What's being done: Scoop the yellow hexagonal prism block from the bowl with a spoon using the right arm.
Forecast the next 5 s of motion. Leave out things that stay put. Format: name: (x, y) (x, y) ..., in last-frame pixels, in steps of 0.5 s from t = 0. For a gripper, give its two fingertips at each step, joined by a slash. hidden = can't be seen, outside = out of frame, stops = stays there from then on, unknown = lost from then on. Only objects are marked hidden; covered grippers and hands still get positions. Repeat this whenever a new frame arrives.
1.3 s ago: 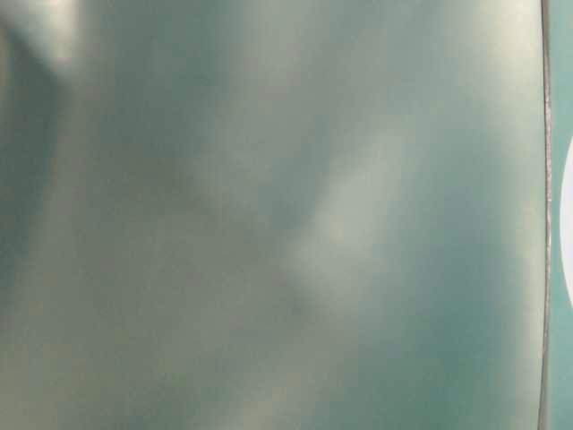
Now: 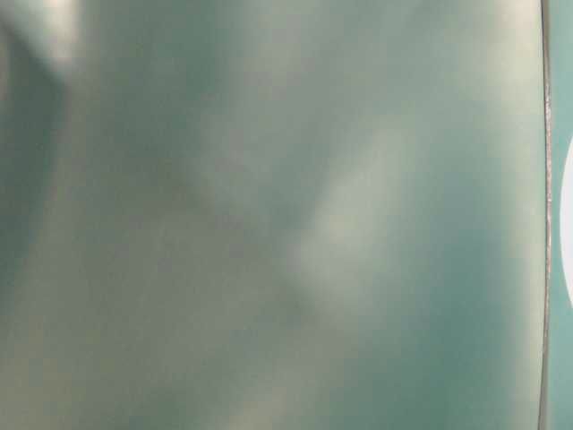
red spoon: hidden hidden hidden hidden hidden hidden (547, 63) (558, 87) (569, 90) hidden hidden
black robot gripper: outside outside outside outside outside outside outside (533, 73)/(536, 65) (561, 92)/(562, 82) (571, 126)/(571, 117) (571, 205)/(571, 196)

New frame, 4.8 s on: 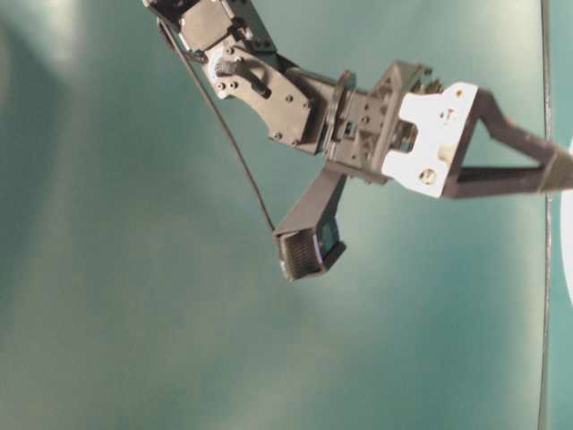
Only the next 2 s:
red spoon: hidden hidden (483, 239) (351, 216) (312, 188)
yellow hexagonal prism block: hidden hidden hidden (359, 273) (315, 234)
white bowl: (568, 222) (565, 204) (567, 210) (569, 222) (569, 222)
black robot gripper: (571, 178)/(571, 169) (559, 227)/(562, 218) (466, 221)/(474, 211) (334, 181)/(347, 172) (295, 150)/(311, 142)

